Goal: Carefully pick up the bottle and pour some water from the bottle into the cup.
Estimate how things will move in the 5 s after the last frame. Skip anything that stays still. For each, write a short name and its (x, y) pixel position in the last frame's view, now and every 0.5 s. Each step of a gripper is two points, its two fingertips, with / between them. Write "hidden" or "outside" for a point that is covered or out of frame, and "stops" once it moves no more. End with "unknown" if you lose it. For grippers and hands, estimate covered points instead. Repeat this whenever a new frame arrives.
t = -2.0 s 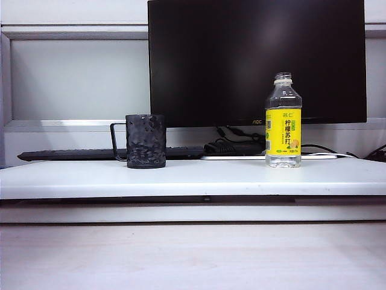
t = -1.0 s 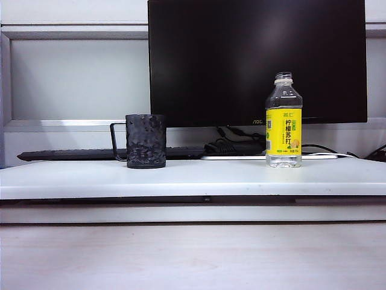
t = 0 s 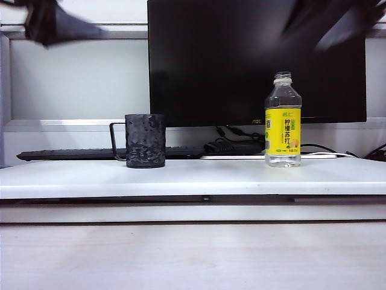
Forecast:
clear bottle with yellow label: (283, 122) (283, 122) (278, 122) (262, 121) (221, 124) (221, 124) (221, 124) (221, 124) (221, 124) (221, 124) (216, 106)
robot's left gripper: (107, 35)/outside (113, 36)/outside (113, 36)/outside (112, 45)/(142, 6) (107, 45)/(139, 13) (97, 46)/(132, 23) (96, 54)/(131, 31) (95, 56)/(131, 34) (94, 63)/(130, 41) stops
robot's right gripper: (278, 40)/(313, 51) (271, 108)/(305, 110) (266, 127)/(300, 127) (277, 128)/(287, 129) (251, 112)/(283, 117) (221, 115)/(251, 117) (207, 117)/(235, 117) (204, 133)/(232, 135) (204, 129)/(233, 130) (212, 129)/(224, 130) (209, 97)/(221, 99)

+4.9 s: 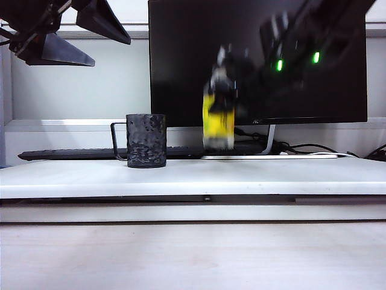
clear bottle with yellow label: (219, 109) (208, 96) (204, 100) (198, 106) (200, 108) (197, 107) (195, 108) (194, 109) (196, 108) stops
robot's left gripper: (94, 63)/(130, 41) (92, 46)/(128, 25) (88, 36)/(124, 14) (84, 25)/(120, 2) (83, 35)/(119, 13) (85, 38)/(121, 15) (86, 39)/(121, 15) (85, 42)/(121, 18) (91, 43)/(125, 17) (95, 42)/(127, 14) (95, 42)/(128, 14)
robot's right gripper: (209, 114)/(221, 116) (198, 90)/(211, 91) (193, 107)/(206, 104) (189, 114)/(200, 105) (192, 116)/(200, 104) (192, 108)/(200, 95) (192, 127)/(198, 111) (193, 118)/(196, 101) (195, 116)/(196, 98) (197, 119)/(196, 102) (200, 118)/(199, 101)

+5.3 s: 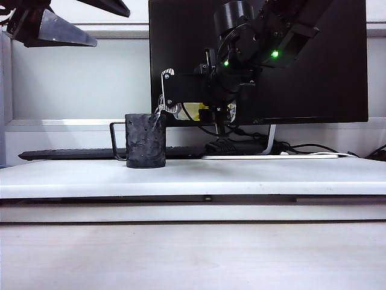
clear bottle with yellow label: (198, 108) (196, 104) (195, 101) (195, 101) (195, 101) (195, 100) (204, 89) (223, 80) (245, 105) (256, 124) (257, 124)
robot's right gripper: (200, 118)/(198, 100) (197, 111)/(196, 93) (197, 112)/(195, 94) (197, 112)/(195, 94) (197, 112)/(195, 94) (197, 111)/(195, 94) (194, 105)/(201, 89) (213, 79)/(229, 71) (238, 110)/(257, 107) (244, 130)/(264, 128) (246, 133)/(266, 133)

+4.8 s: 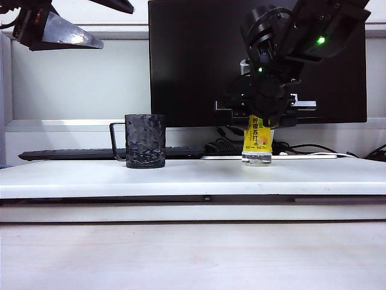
clear bottle with yellow label: (259, 124) (253, 124) (242, 123) stops
robot's left gripper: (102, 45)/(132, 10) (103, 41)/(132, 7) (103, 42)/(132, 7) (99, 25)/outside outside outside outside outside outside outside outside
robot's right gripper: (247, 133)/(268, 133) (241, 134)/(261, 134) (228, 163)/(268, 161) (227, 160)/(267, 157) (226, 123)/(267, 122) (246, 14)/(290, 24) outside outside (364, 75)/outside outside outside

